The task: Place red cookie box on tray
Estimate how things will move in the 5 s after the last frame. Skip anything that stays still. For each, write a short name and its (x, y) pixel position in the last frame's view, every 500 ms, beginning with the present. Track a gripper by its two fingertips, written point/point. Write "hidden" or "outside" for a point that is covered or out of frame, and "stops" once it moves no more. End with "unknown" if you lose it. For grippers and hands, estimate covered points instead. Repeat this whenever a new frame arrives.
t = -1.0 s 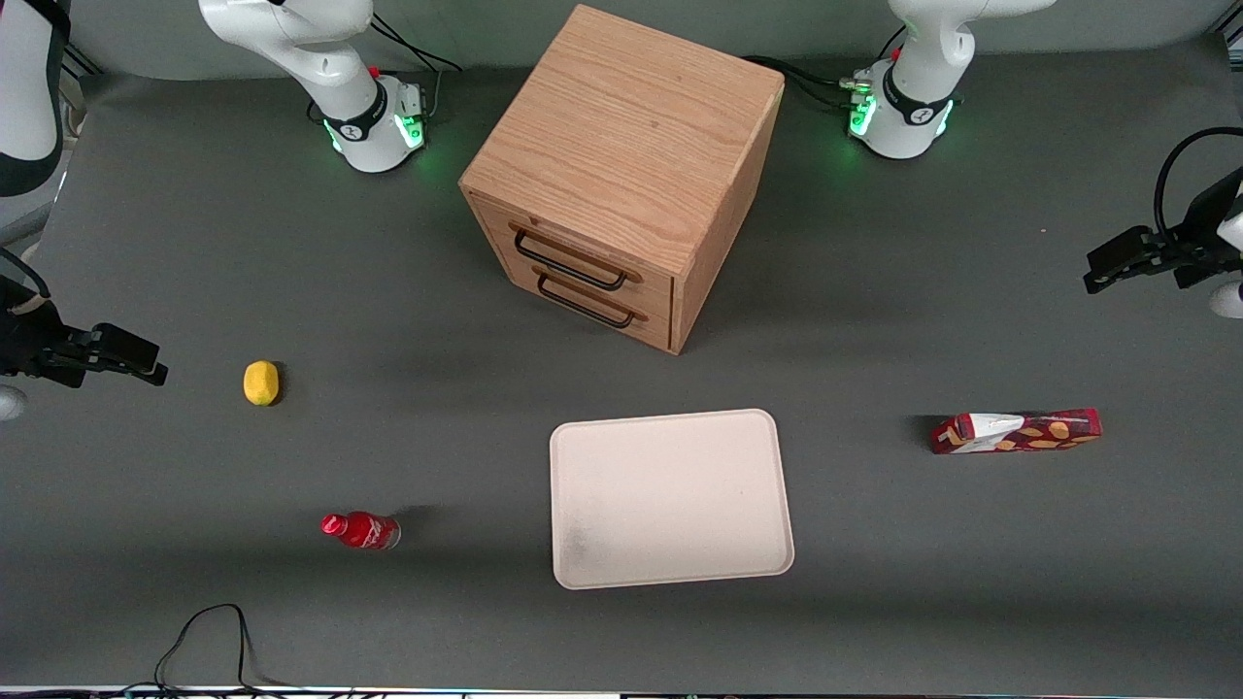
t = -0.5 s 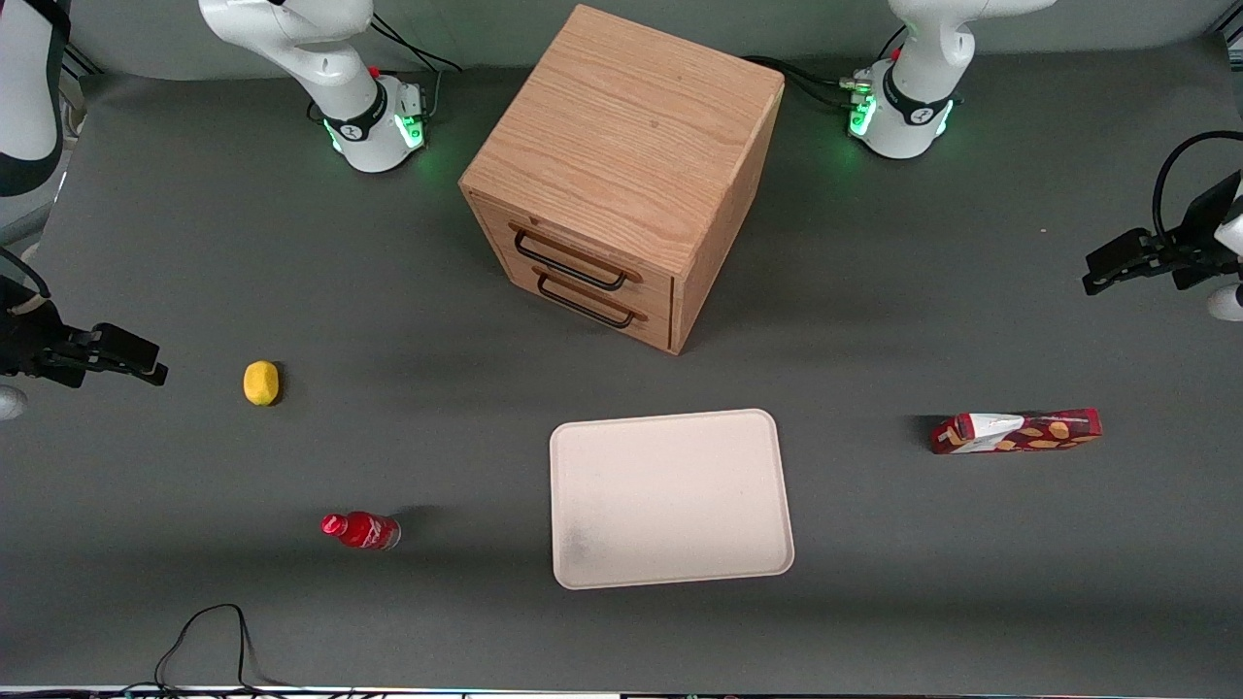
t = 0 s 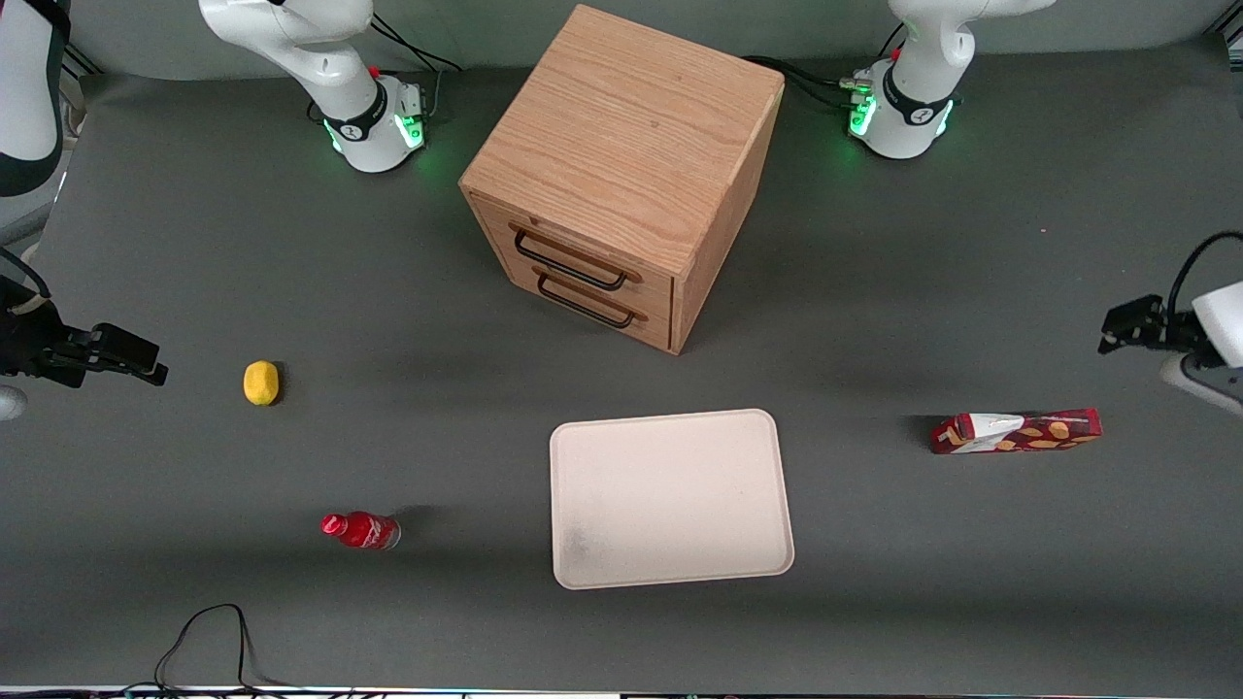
red cookie box: (1016, 431) (1016, 431) (1016, 431) (1016, 431) (1017, 431) (1033, 419) (1019, 402) (885, 414) (794, 459) (771, 470) (766, 470)
gripper: (1105, 349)/(1183, 384) (1084, 394)/(1116, 455) (1046, 395)/(1067, 449) (1018, 406)/(1033, 443) (1016, 427)/(1017, 429) (1043, 423)/(1044, 425) (1037, 401)/(1039, 402) (860, 414)/(862, 414) (778, 469)/(780, 468) (768, 473)/(771, 472) (739, 480)/(783, 475)

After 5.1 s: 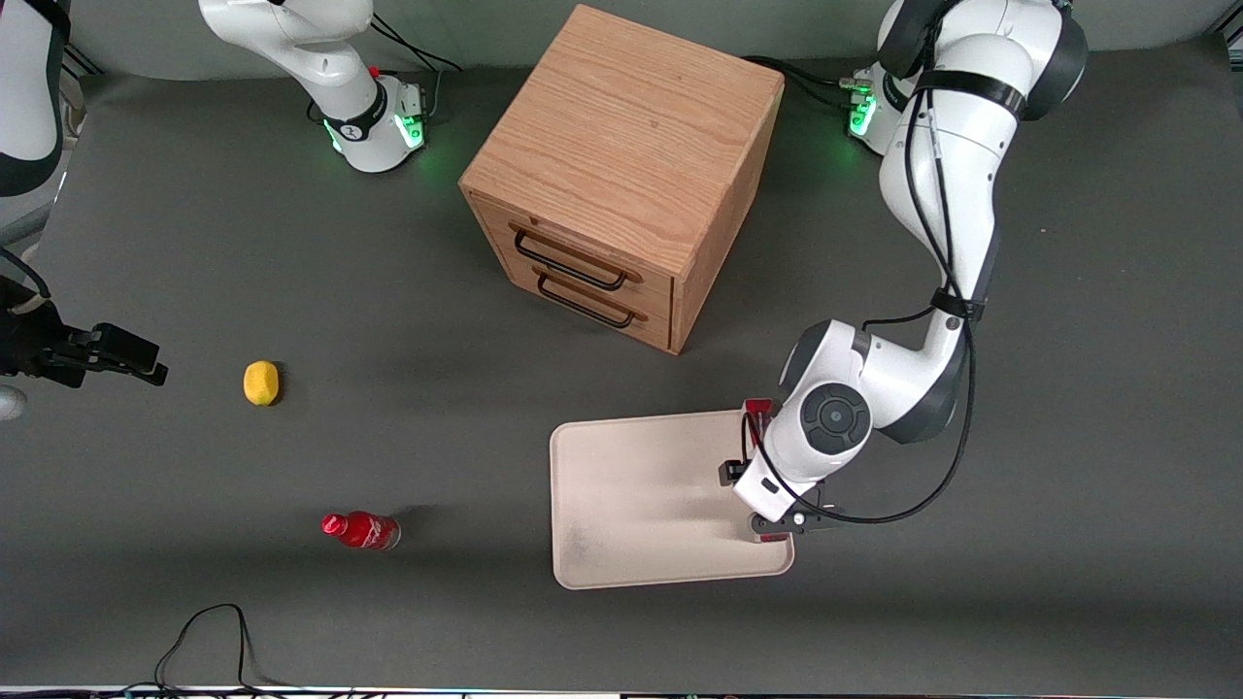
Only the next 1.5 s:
gripper: (739, 481)/(788, 476) (818, 493)/(881, 480) (1040, 374)/(1121, 367) (1103, 290)/(1189, 284)

